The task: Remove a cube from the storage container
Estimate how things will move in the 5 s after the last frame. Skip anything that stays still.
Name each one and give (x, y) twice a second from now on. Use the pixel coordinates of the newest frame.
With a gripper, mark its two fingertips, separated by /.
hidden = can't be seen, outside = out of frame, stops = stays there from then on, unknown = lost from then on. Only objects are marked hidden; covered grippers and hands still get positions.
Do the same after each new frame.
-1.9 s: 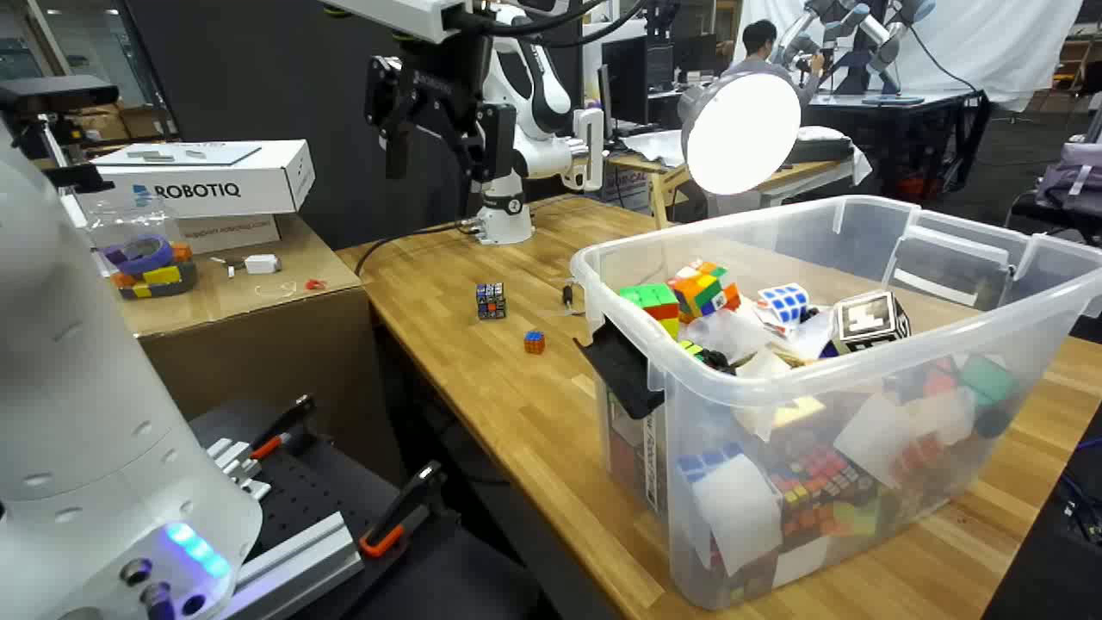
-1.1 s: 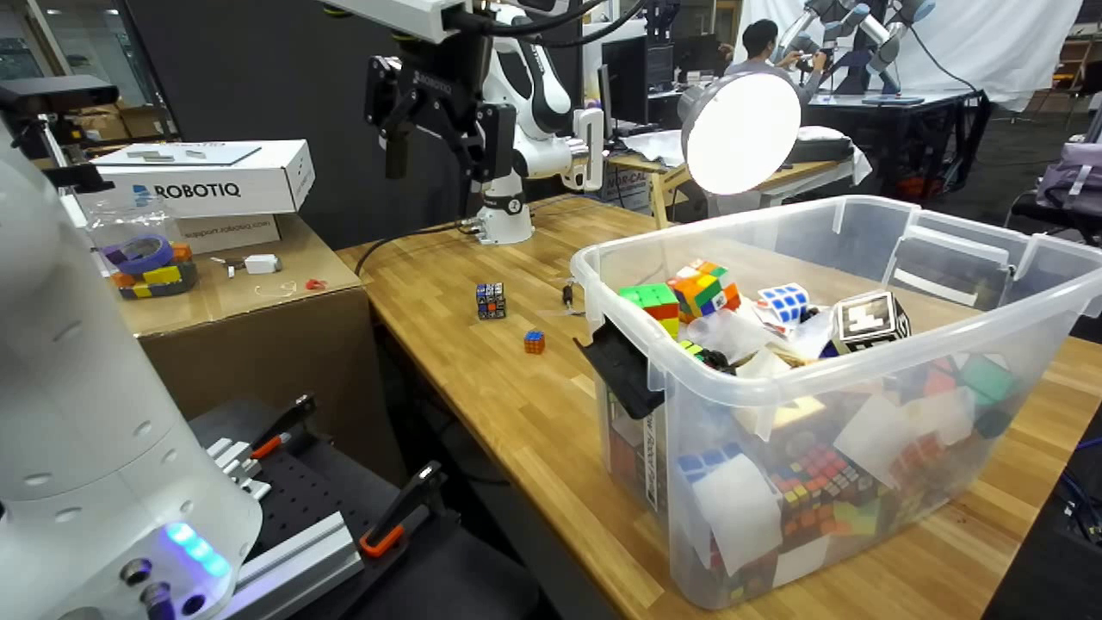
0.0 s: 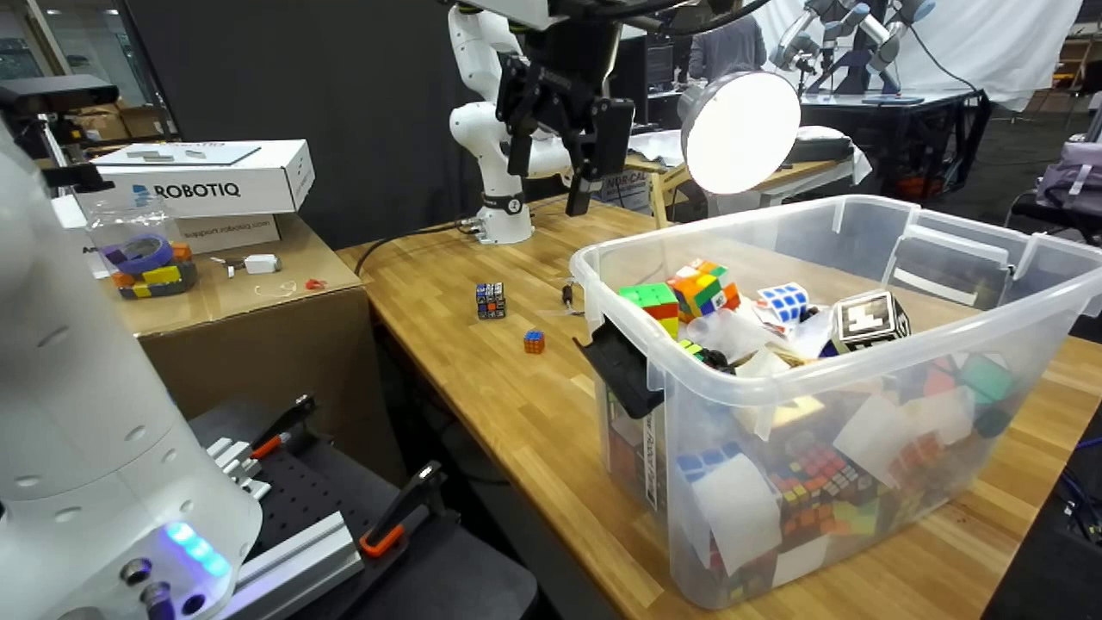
black and white marker cube: (871, 327) (871, 327) (871, 327) (871, 327) (871, 327) (871, 329) (867, 343) (862, 358) stops
gripper: (575, 213)/(519, 177) (574, 214)/(518, 178) (642, 228)/(586, 196) (741, 227)/(683, 201) (744, 228)/(685, 201) (746, 230)/(689, 202) (780, 258)/(729, 223) (806, 269)/(757, 231) (806, 268)/(757, 231) (805, 269)/(757, 231) (857, 257)/(820, 223)

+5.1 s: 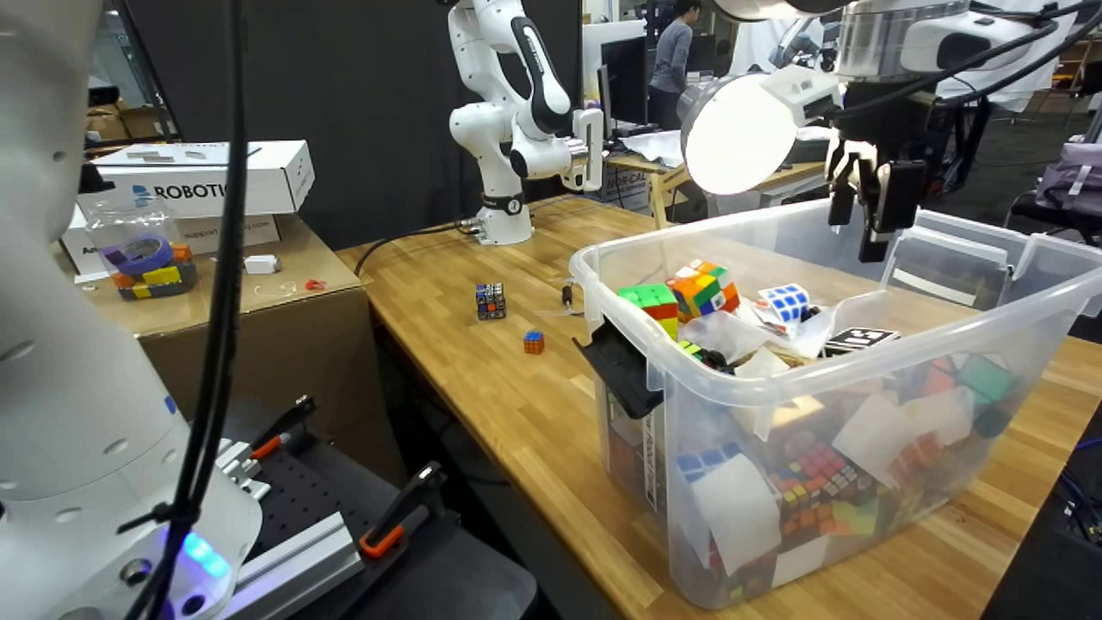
gripper: (874, 261)/(841, 227) (894, 265)/(876, 232) (893, 266)/(876, 233) (892, 301)/(891, 268) (850, 311)/(876, 284) (810, 337)/(859, 319) (832, 340)/(889, 321) (849, 345)/(905, 324) (854, 353)/(908, 332) stops

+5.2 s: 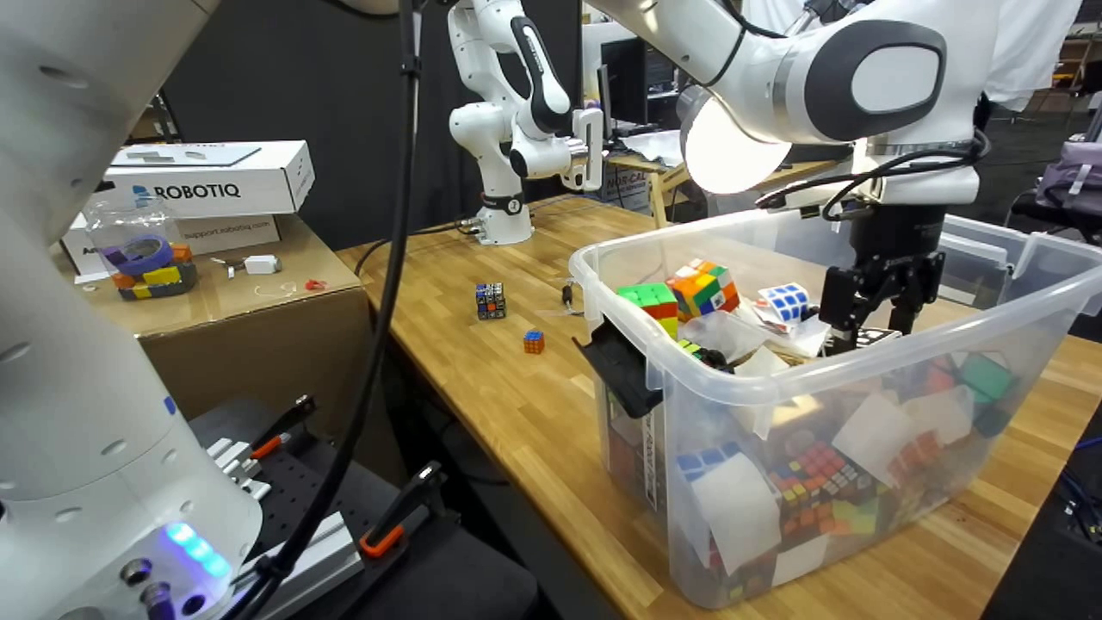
black and white marker cube: (863, 363) (879, 352) (895, 341) (878, 300) (855, 255) (796, 223) (743, 192) (673, 181) (631, 203) (603, 232) (598, 257)
gripper: (847, 359)/(896, 342) (855, 362)/(890, 350) (882, 345)/(918, 331) (919, 312)/(960, 295) (854, 260)/(891, 242) (785, 225)/(819, 206) (741, 199)/(772, 177) (665, 186)/(686, 165) (628, 193)/(643, 172) (605, 239)/(613, 221) (597, 262)/(598, 245)

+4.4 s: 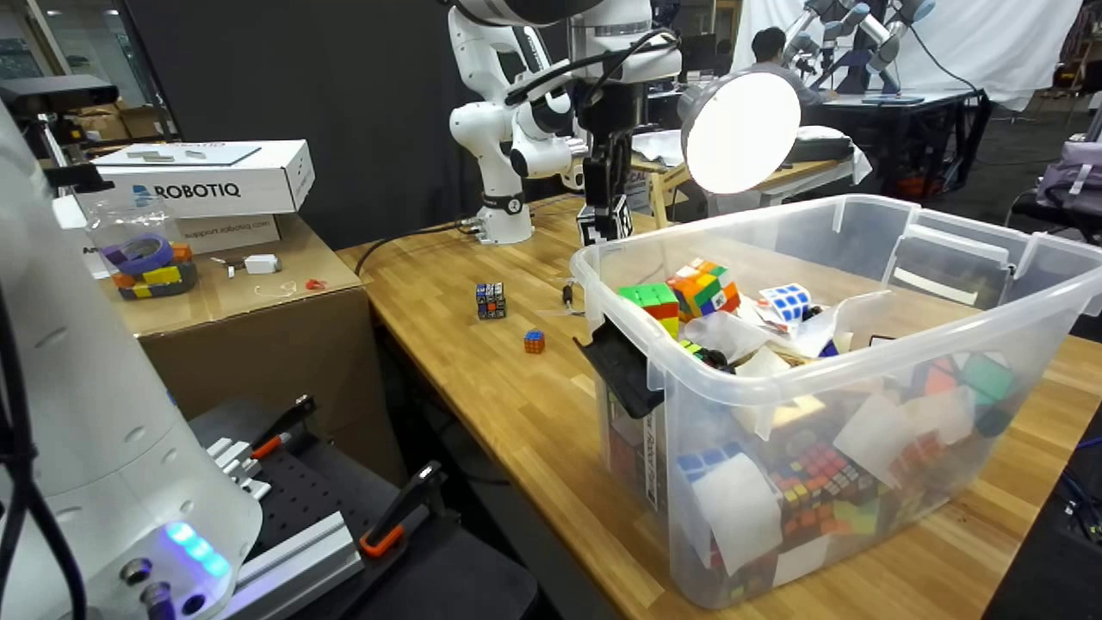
black and white marker cube: (604, 227) (599, 252) (594, 277) (591, 296) (589, 295) (567, 296) (560, 310) (574, 332) (582, 336) (591, 338) (594, 339)
gripper: (607, 230)/(616, 211) (599, 256)/(603, 238) (594, 293)/(591, 276) (596, 298)/(591, 281) (595, 298)/(591, 281) (570, 295)/(562, 281) (569, 310)/(557, 298) (587, 338)/(574, 325) (594, 339)/(581, 325) (599, 335)/(580, 314) (600, 309)/(578, 287)

